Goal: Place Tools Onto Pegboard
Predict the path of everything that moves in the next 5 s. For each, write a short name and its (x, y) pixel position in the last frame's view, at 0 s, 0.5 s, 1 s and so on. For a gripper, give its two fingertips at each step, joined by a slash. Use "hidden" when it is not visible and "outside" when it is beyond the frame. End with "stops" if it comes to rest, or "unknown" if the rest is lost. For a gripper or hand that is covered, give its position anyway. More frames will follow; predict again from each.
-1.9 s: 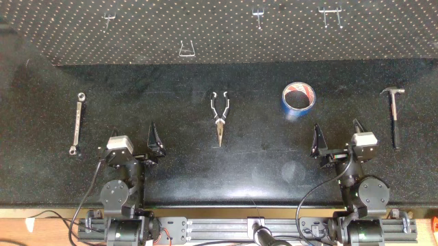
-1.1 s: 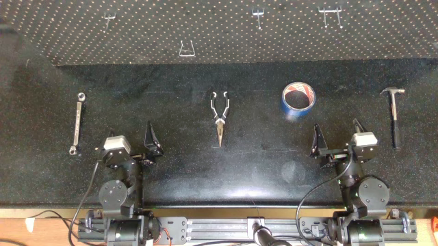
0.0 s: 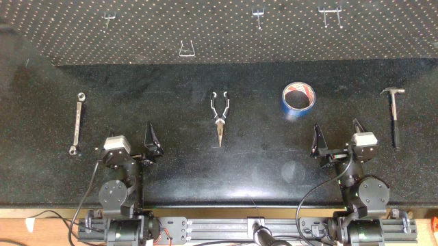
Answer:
left gripper: (111, 129)/(149, 121) (111, 129)/(149, 121) (112, 130)/(152, 122) (109, 128)/(150, 122) (81, 133)/(119, 127) (61, 140)/(96, 138) (63, 128)/(94, 127) (65, 118)/(93, 118) (69, 119)/(94, 119) stops

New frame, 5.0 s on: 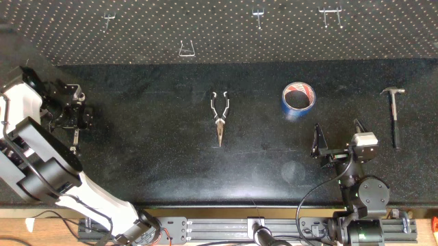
silver ring wrench: (77, 124) (78, 123) (78, 123) (78, 123) (78, 105) (89, 85) (103, 73) (108, 67) (109, 64) (111, 61) (114, 51)
left gripper: (70, 119)/(91, 120) (72, 119)/(87, 119) (74, 118)/(83, 119) (75, 118)/(81, 119) (75, 100)/(81, 100) (85, 80)/(92, 80) (99, 70)/(106, 69) (104, 64)/(111, 63) (105, 61)/(112, 60) (106, 58)/(113, 57) (100, 59)/(118, 56)

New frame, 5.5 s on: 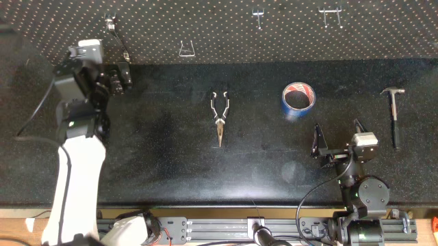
left gripper: (92, 61)/(124, 57) (109, 86)/(144, 79) (168, 117)/(202, 112) (204, 104)/(235, 103) (205, 104)/(235, 103) (206, 103)/(235, 103) (207, 104)/(235, 103) (207, 105)/(235, 104) (207, 105)/(235, 104) (207, 106)/(235, 104) (210, 106)/(229, 105)

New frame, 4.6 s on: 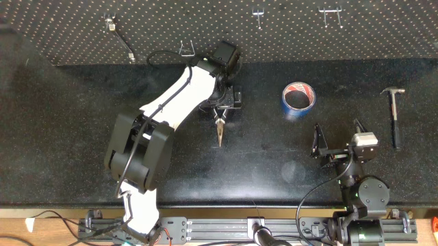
black and white pliers: (220, 117) (220, 116) (220, 116) (220, 116) (207, 104) (191, 88) (181, 79) hidden hidden hidden (184, 49)
left gripper: (207, 106)/(235, 105) (211, 106)/(228, 105) (211, 106)/(227, 105) (211, 106)/(227, 105) (197, 94)/(213, 92) (180, 79)/(196, 76) (166, 55)/(182, 51) (163, 27)/(179, 24) (176, 40)/(191, 37) (167, 39)/(189, 35) (158, 39)/(187, 33)

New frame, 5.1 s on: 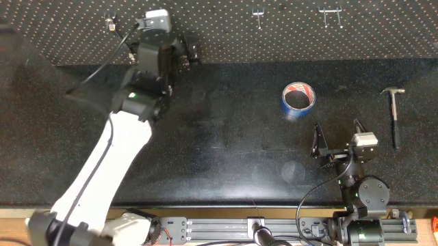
blue tape roll: (298, 100) (298, 100) (298, 100) (298, 100) (298, 100) (298, 100) (298, 100) (298, 100) (298, 100) (298, 100) (298, 81)
left gripper: (156, 39)/(187, 33) (125, 74)/(162, 67) (121, 116)/(157, 109) (124, 125)/(161, 121) stops
right gripper: (316, 124)/(356, 120) (316, 124)/(356, 120) (316, 124)/(356, 120) (316, 124)/(356, 120) (316, 124)/(356, 120) (316, 120)/(356, 116) (315, 115)/(355, 112) (303, 98)/(343, 95) (283, 98)/(321, 95) (278, 102)/(311, 99) (282, 84)/(314, 81)

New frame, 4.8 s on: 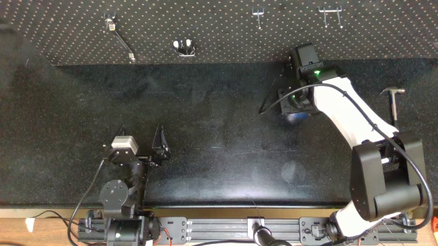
blue tape roll: (298, 100) (294, 55) (273, 30) (266, 25) (262, 25) (259, 25) stops
right gripper: (282, 103)/(313, 100) (277, 61)/(310, 56) (254, 40)/(287, 32) (247, 35)/(280, 27) (242, 35)/(276, 27) (250, 43)/(286, 36) (312, 82)/(349, 79) (366, 118)/(402, 118) (373, 124)/(407, 122) (374, 126)/(405, 123) (374, 126)/(403, 124)

